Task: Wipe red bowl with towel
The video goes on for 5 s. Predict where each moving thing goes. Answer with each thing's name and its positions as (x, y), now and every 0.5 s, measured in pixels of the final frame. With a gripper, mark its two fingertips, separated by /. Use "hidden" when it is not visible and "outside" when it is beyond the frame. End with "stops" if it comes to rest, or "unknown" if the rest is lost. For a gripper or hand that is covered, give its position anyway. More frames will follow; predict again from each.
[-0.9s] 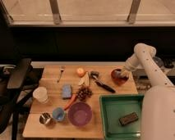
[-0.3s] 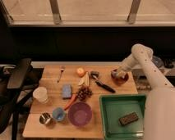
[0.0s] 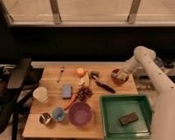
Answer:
small blue-gray towel: (116, 76) (121, 76) (118, 73) (116, 75) (119, 77) (119, 75) (114, 72) (116, 77) (118, 75) (117, 73) (114, 74)
robot's right gripper: (116, 78)/(116, 77) (122, 79)/(122, 78) (119, 75)/(119, 75) (115, 76)/(115, 76) (119, 80)/(119, 79) (122, 77)/(122, 76) (114, 75)/(114, 74) (116, 80)/(115, 79) (120, 79)/(120, 78) (118, 76)/(118, 75) (114, 77)/(114, 77)

